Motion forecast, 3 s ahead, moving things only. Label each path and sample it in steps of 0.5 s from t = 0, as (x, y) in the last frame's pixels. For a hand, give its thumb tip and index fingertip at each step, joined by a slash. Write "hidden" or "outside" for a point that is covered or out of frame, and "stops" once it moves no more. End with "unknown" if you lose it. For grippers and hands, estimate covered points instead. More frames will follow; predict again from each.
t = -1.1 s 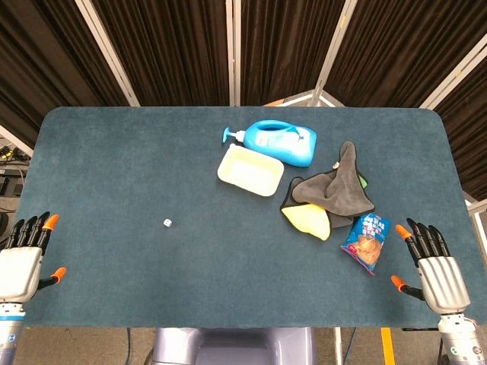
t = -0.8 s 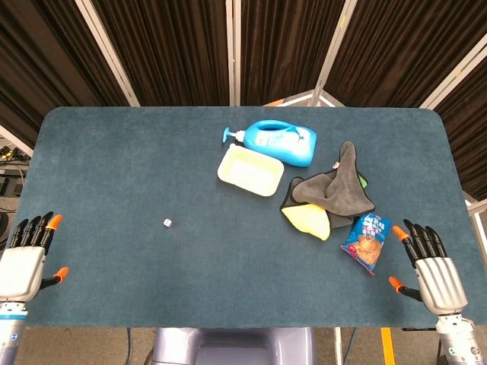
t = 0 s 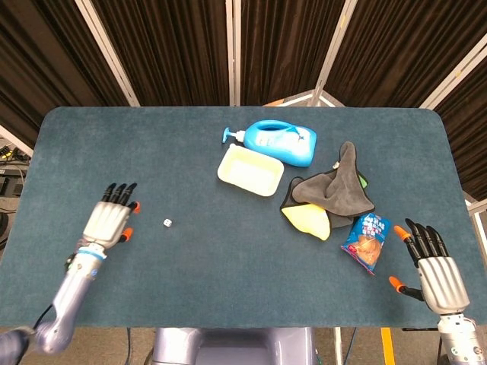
small white die: (167, 223) (167, 223) (167, 224) (173, 221) (188, 221) (189, 228) (181, 238)
left hand: (130, 230)/(138, 207) (159, 233)/(170, 209) (165, 230)/(173, 214) (170, 226)/(178, 212) (179, 223)/(190, 198) (148, 235)/(155, 197) (93, 256)/(90, 209)
right hand: (391, 278)/(396, 227) (398, 278)/(405, 227) (399, 278)/(406, 227) (398, 278)/(405, 226) (399, 279)/(406, 227) (401, 278)/(409, 226) (403, 277)/(411, 224)

